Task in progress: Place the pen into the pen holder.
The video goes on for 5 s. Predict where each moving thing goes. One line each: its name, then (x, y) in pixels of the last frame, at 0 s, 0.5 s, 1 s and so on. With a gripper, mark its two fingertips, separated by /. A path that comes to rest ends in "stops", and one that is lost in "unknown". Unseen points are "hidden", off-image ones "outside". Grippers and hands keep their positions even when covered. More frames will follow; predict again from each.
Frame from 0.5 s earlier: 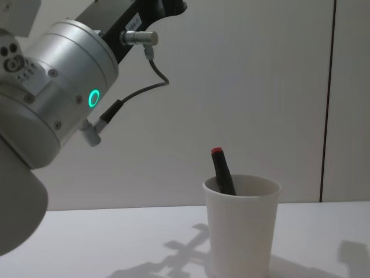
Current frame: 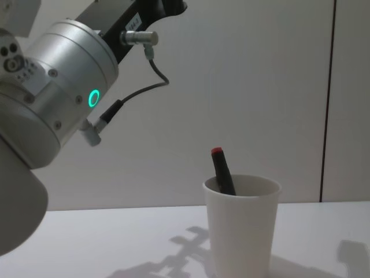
black ballpoint pen: hidden hidden hidden hidden hidden hidden hidden hidden hidden (204, 38) (206, 53)
left gripper: outside outside outside outside outside outside outside outside outside (30, 4)/(0, 2) (46, 16)/(0, 9)
right gripper: outside outside outside outside outside outside outside outside outside (185, 5)/(194, 6) (188, 20)/(197, 20)

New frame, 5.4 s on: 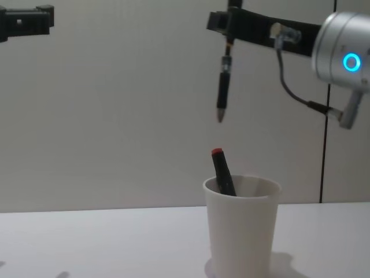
black ballpoint pen: (228, 53) (243, 82) (251, 115) (250, 155) (248, 196) (248, 204) stops
left gripper: (50, 20)/(0, 14) (52, 22)/(1, 16) (53, 23)/(2, 16) (53, 23)/(2, 16) (53, 23)/(2, 16) (53, 23)/(2, 16) (53, 23)/(2, 16) (53, 24)/(3, 17) (69, 43)/(13, 31) (105, 81)/(41, 61) (136, 106)/(76, 86)
right gripper: (211, 21)/(219, 21) (225, 52)/(233, 53) (232, 75)/(244, 76) (227, 85)/(250, 88) (222, 96)/(257, 100) outside outside outside outside (312, 23)/(357, 26) (315, 74)/(362, 75)

